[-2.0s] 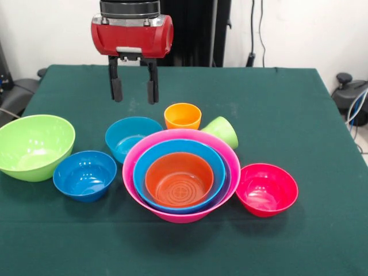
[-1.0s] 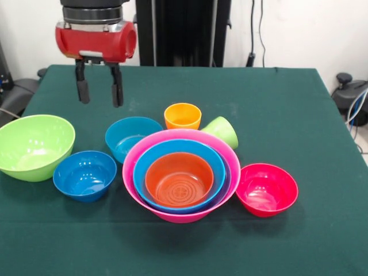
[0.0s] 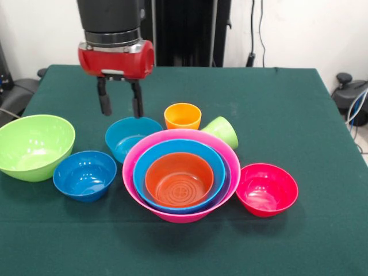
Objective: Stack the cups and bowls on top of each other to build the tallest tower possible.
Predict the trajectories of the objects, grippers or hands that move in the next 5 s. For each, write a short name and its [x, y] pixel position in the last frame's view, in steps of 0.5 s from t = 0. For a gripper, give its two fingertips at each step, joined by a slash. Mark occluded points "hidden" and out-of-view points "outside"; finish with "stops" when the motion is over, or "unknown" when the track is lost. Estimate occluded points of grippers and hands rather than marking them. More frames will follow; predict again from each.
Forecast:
gripper: [132, 116]/[109, 114] [163, 107]/[138, 105] [183, 98]/[158, 97] [180, 109]/[157, 108] [175, 119]/[153, 118] [181, 115]/[160, 113] [185, 111]/[164, 110] [188, 116]/[168, 115] [187, 125]/[167, 124] [180, 128]/[163, 127] [169, 129]/[169, 129]

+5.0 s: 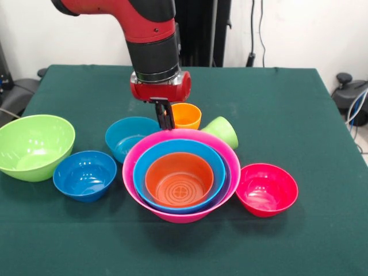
teal bowl: [135, 141] [135, 141] [135, 141] [135, 141] [135, 141] [135, 141] [135, 141] [135, 141] [135, 139] [137, 131] [119, 130]
gripper: [169, 129]/[169, 129] [173, 129]/[163, 129] [175, 129]/[156, 127] [166, 127]/[147, 126] [160, 125]/[140, 124] [162, 122]/[143, 121] [173, 115]/[154, 114] [178, 114]/[159, 113] [178, 123]/[159, 123] [183, 127]/[165, 126] [175, 128]/[175, 128]

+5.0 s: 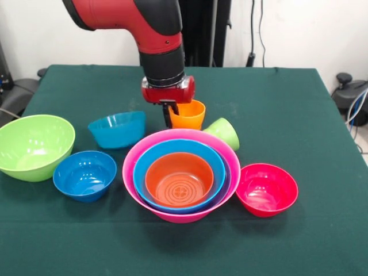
orange cup: [186, 120] [181, 111] [177, 87] [191, 62] [193, 64] [172, 89] [176, 132] [185, 152] [180, 150] [155, 149] [148, 148]
gripper: [175, 128]/[175, 128] [169, 123]/[169, 123] [161, 97]/[161, 97] [175, 68]/[175, 68] [176, 68]/[176, 68] [151, 90]/[151, 90] [148, 136]/[148, 136] [163, 157]/[163, 157] [162, 156]/[162, 156] [139, 154]/[139, 154] [125, 153]/[125, 153]

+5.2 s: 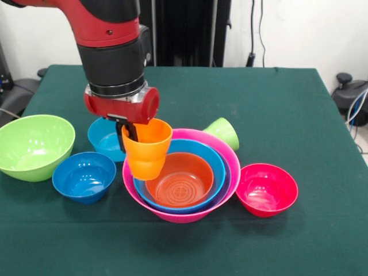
orange cup: [147, 148] [157, 145] [163, 145] [166, 148] [172, 152] [178, 156] [185, 159] [185, 165] [179, 179] stops
gripper: [131, 153]/[131, 153] [142, 150]/[142, 150] [149, 148]/[149, 148] [151, 152]/[151, 152] [156, 156]/[156, 156] [162, 162]/[162, 162] [171, 164]/[171, 164] [174, 165]/[174, 165] [184, 167]/[163, 164] [184, 167]/[163, 164] [188, 159]/[166, 156]

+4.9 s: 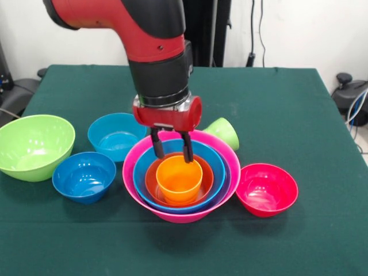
gripper: [185, 164]/[163, 160] [213, 137]/[190, 133] [238, 110]/[216, 106] [244, 100]/[222, 96] [251, 111]/[228, 107] [259, 128]/[236, 124] [268, 142]/[245, 138] [282, 150]/[260, 145] [294, 158]/[272, 153] [298, 170]/[276, 165] [291, 183]/[269, 178]

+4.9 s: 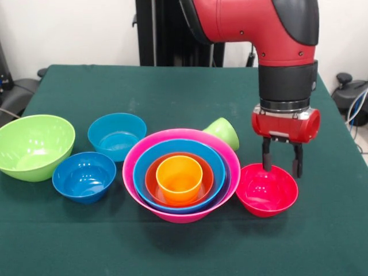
small pinkish-red bowl: [266, 190] [267, 190] [271, 190] [270, 187] [270, 187] [269, 183] [268, 185] [269, 187] [277, 175] [284, 152] [270, 129]
gripper: [294, 178]/[272, 173] [288, 189]/[267, 184] [300, 191]/[278, 186] [311, 192]/[289, 187] [311, 194]/[289, 189] [300, 194]/[299, 194] [297, 194]/[297, 194] [292, 191]/[292, 191] [299, 166]/[299, 166] [315, 141]/[315, 141] [304, 119]/[304, 119]

